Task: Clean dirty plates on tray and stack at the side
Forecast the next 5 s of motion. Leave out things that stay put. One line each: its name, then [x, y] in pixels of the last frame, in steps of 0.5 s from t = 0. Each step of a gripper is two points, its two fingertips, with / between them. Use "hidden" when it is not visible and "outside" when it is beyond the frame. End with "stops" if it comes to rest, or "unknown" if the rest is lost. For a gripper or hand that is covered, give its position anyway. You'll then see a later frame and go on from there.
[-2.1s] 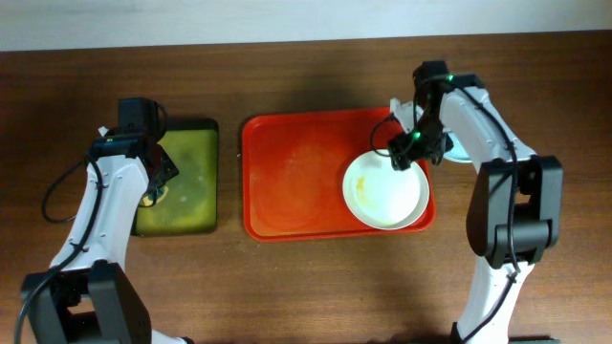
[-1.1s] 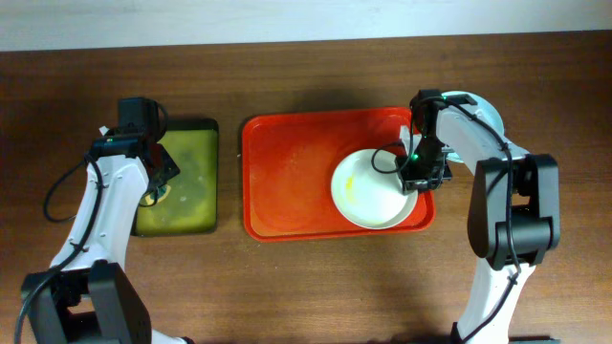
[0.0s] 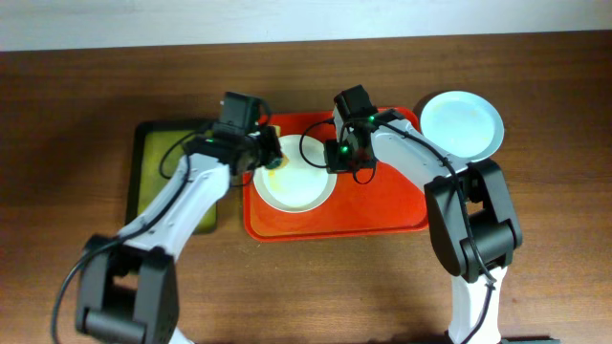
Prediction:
white plate: [295, 173] [295, 173] [295, 173] [293, 173] [295, 164] [315, 136] [320, 118] [341, 111] [381, 109] [457, 113] [459, 123]
green and yellow sponge: [274, 149] [285, 162] [274, 164] [281, 171] [236, 170] [175, 172] [176, 180] stops
robot's left gripper: [270, 148]/[270, 148] [276, 173]/[276, 173] [280, 157]/[280, 157] [279, 172]/[279, 172] [225, 153]/[225, 153] [172, 167]/[172, 167] [163, 183]/[182, 170] [155, 189]/[191, 164] stops
robot's right gripper: [333, 166]/[333, 166] [333, 166]/[333, 166] [332, 167]/[332, 167] [333, 167]/[333, 167] [332, 168]/[332, 168] [334, 98]/[334, 97] [321, 93]/[321, 93] [317, 89]/[317, 88] [420, 90]/[420, 90] [511, 127]/[512, 127] [467, 117]/[491, 139]

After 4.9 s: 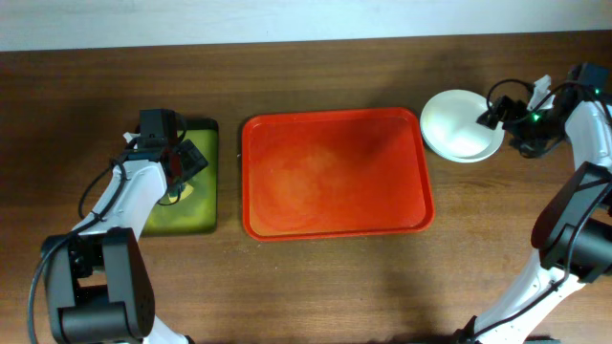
robot's left gripper: [157, 188]/[193, 164] [157, 188]/[193, 164] [157, 188]/[193, 164] [157, 188]/[193, 164] [157, 188]/[193, 164] [157, 188]/[193, 164] [157, 189]/[193, 164] [157, 188]/[193, 164] [164, 205]/[201, 182] [171, 211]/[216, 198] [157, 220]/[207, 212]
robot's right gripper: [478, 121]/[509, 141] [454, 113]/[492, 128] [449, 200]/[503, 202] [444, 221]/[497, 222] [412, 204]/[460, 191] [414, 210]/[462, 197] [421, 210]/[470, 202] stops

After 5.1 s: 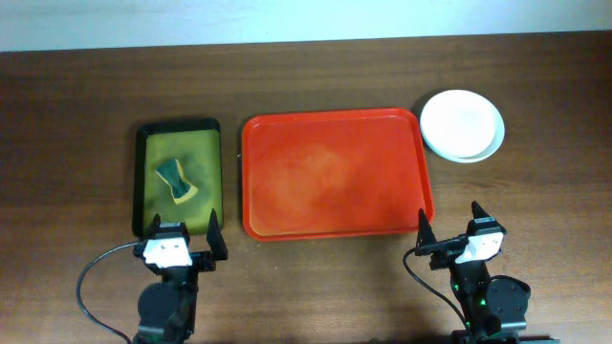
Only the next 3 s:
robot's left gripper: [157, 217]/[207, 211] [151, 218]/[204, 216] [144, 222]/[196, 214] stops

